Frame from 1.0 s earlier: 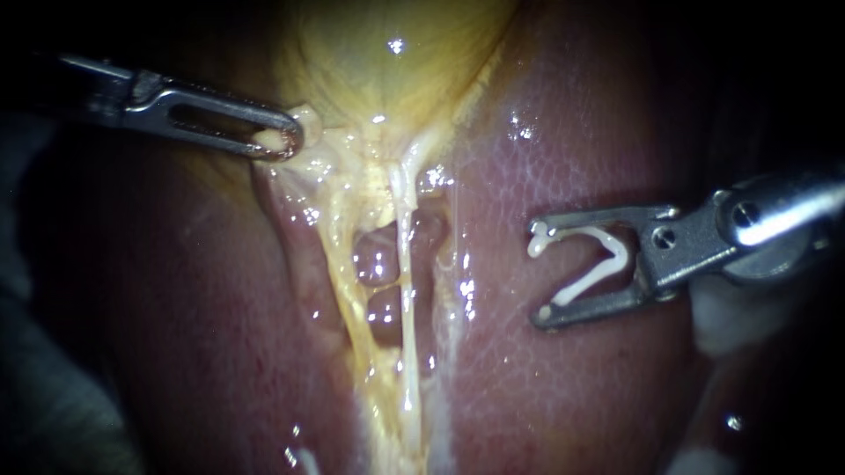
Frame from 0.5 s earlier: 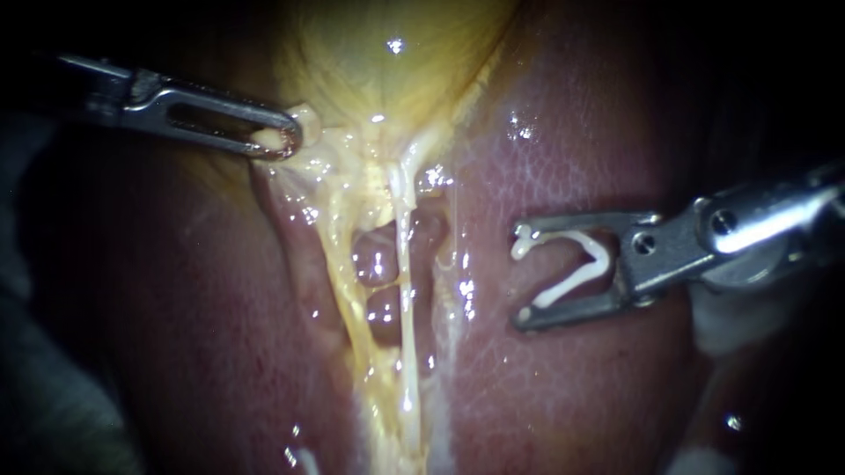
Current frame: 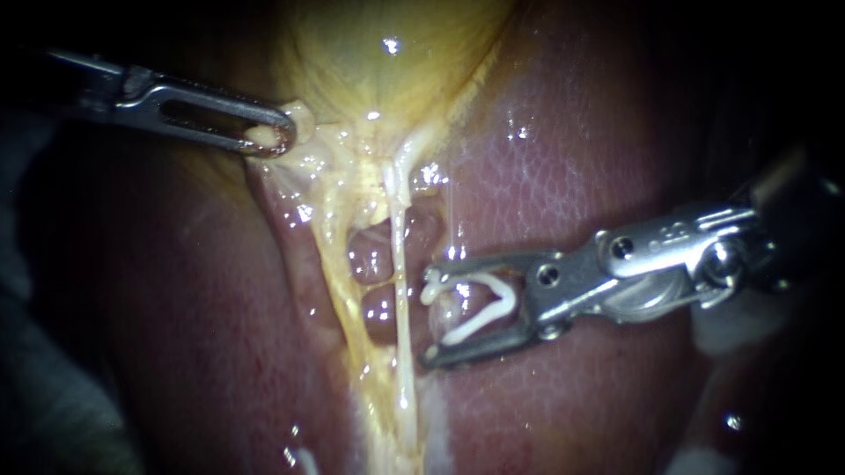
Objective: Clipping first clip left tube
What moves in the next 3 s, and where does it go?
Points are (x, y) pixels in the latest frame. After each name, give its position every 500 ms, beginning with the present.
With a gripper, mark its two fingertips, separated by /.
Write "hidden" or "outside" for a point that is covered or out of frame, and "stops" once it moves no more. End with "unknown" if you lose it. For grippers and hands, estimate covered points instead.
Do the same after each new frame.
white surgical clip: (471, 305) (416, 315) (411, 315) (364, 330) (341, 358) (338, 368) (337, 372)
right gripper: (426, 273)/(424, 360) (370, 293)/(367, 365) (367, 294)/(364, 356) (323, 306)/(317, 374) (297, 335)/(296, 405) (291, 354)/(291, 406) (289, 369)/(289, 400)

